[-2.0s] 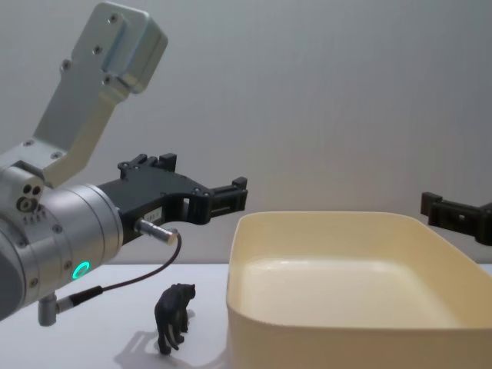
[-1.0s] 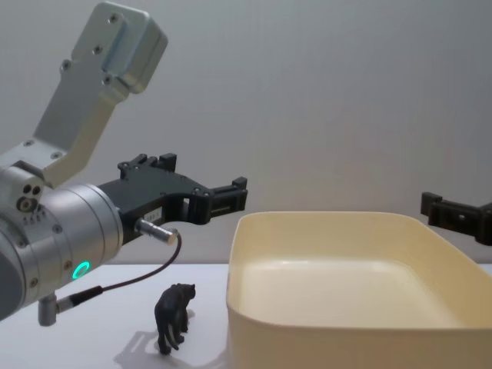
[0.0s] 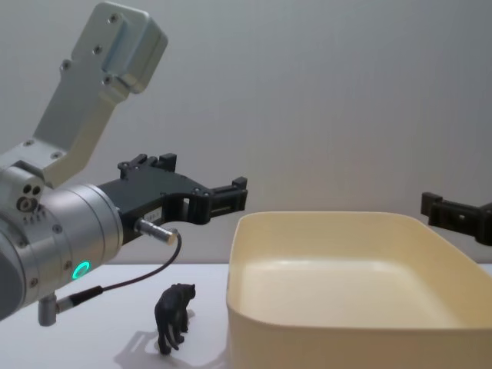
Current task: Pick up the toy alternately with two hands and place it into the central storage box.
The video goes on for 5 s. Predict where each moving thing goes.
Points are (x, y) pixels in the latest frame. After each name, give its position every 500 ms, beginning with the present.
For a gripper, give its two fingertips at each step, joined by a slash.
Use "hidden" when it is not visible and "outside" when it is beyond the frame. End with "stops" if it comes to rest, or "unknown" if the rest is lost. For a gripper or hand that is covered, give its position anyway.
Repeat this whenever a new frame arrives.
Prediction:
cream plastic storage box: (367, 297) (367, 297) (367, 297) (367, 297) (367, 297) (366, 297) (359, 296) stops
right gripper: (427, 204)/(490, 191) (459, 204)/(490, 191) outside outside outside outside outside outside outside outside (420, 178)/(453, 167)

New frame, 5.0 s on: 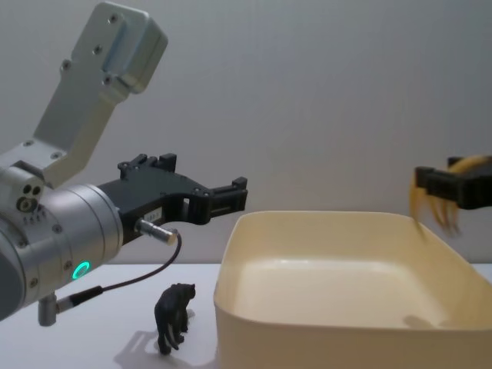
tan lioness toy: (452, 188) (392, 296) (380, 317) stops
right gripper: (420, 178)/(453, 167) (390, 181)/(446, 165) (449, 180)/(483, 164) outside outside outside outside outside outside outside (457, 200)/(486, 191)

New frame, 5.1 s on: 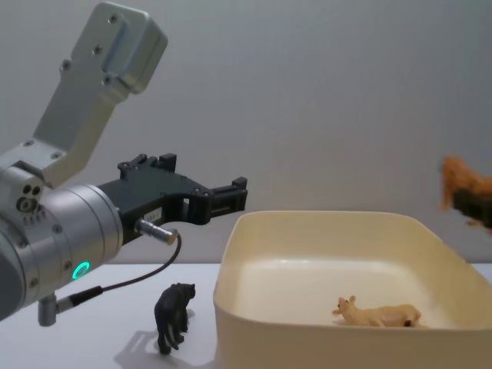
orange striped tiger toy: (472, 192) (362, 265) (327, 290) stops
left gripper: (169, 163)/(241, 192) (169, 163)/(241, 192) (169, 163)/(241, 192) (169, 163)/(241, 192) (158, 173)/(230, 201) (145, 185)/(218, 212) (135, 231)/(204, 255) (131, 268)/(196, 290) (138, 286)/(199, 307) (148, 293)/(197, 310) (158, 297)/(189, 307)
right gripper: (457, 200)/(486, 191) (354, 164)/(386, 159) (306, 151)/(354, 148) (342, 155)/(397, 149) (370, 158)/(427, 150) (394, 161)/(454, 151) (398, 161)/(456, 151) stops

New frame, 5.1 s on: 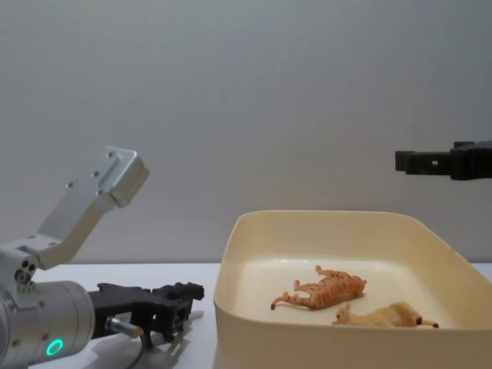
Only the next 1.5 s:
black panther toy: (169, 309) (157, 279) (166, 228) (200, 197)
left gripper: (160, 298)/(187, 307) (148, 268)/(174, 278) (158, 218)/(184, 229) (191, 187)/(217, 198)

